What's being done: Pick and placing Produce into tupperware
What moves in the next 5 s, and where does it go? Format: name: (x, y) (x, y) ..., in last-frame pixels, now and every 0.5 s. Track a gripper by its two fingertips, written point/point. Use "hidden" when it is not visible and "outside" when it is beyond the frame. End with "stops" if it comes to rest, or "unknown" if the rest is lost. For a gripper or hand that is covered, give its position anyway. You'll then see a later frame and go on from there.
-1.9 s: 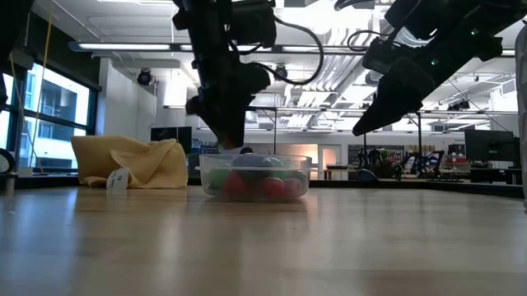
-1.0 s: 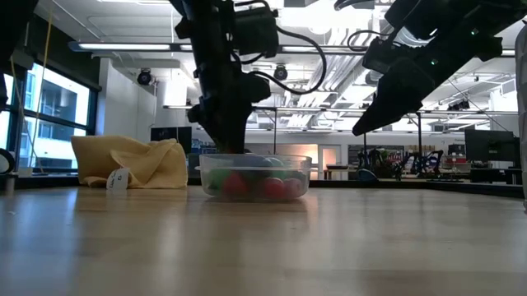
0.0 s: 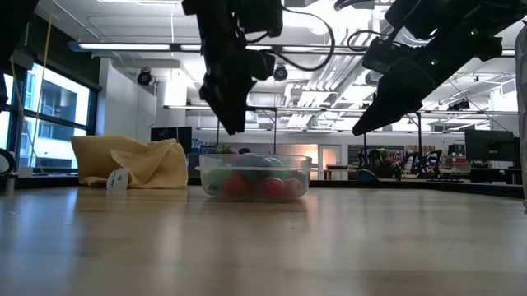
robot's left gripper: (232, 134)/(240, 133) (232, 80)/(228, 77) (240, 74)/(239, 74) (219, 19)/(219, 19) outside (139, 5)/(139, 5) outside (130, 22)/(130, 22) (135, 46)/(135, 46) (136, 66)/(136, 66) (136, 65)/(136, 65)

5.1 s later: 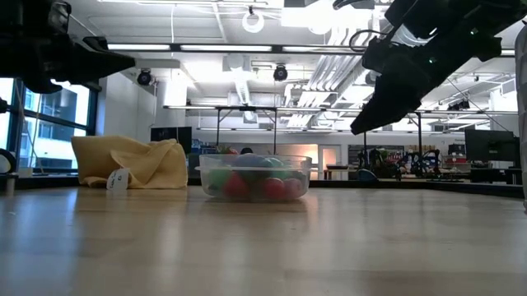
robot's right gripper: (351, 130)/(352, 134) (340, 112)/(344, 123) (317, 38)/(315, 56) outside outside outside (413, 39)/(413, 39) (414, 75)/(414, 75) (414, 81)/(414, 81) (414, 79)/(414, 79) (429, 33)/(428, 39)

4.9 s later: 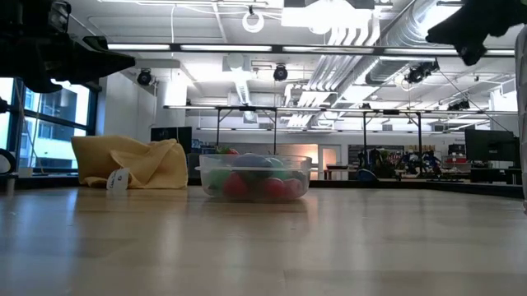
red toy strawberry: hidden hidden hidden hidden hidden hidden hidden hidden (502, 188) (392, 130) (312, 90)
robot's right gripper: (427, 37)/(425, 41) (463, 52)/(472, 60) (477, 76)/(487, 82) (480, 102)/(495, 107) outside outside outside outside (510, 196)/(525, 201) (385, 133)/(393, 139) (302, 72)/(307, 82)

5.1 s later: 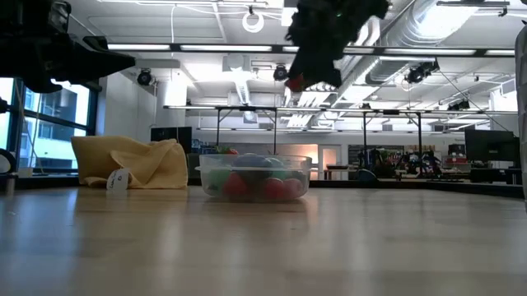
red toy strawberry: (296, 82) (294, 105) (293, 129) (290, 151) (284, 162) stops
robot's right gripper: (291, 78)/(295, 88) (295, 114)/(295, 124) (289, 128)/(288, 137) (290, 148)/(288, 156) (291, 148)/(289, 159) (286, 110)/(287, 123) (282, 33)/(286, 44) outside/(310, 1) (323, 2)/(323, 3) outside (359, 3)/(359, 3)

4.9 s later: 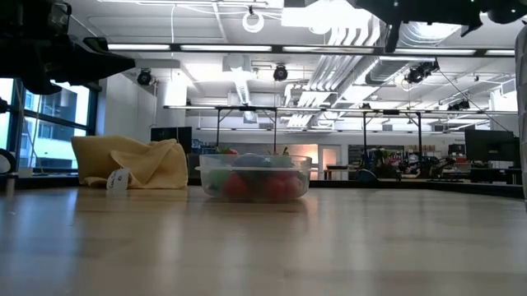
robot's right gripper: (355, 1)/(355, 1) (375, 7)/(375, 7) (390, 7)/(390, 7) (408, 6)/(408, 6) outside outside (429, 2)/(429, 2) (417, 47)/(417, 47) (412, 94)/(412, 94) stops

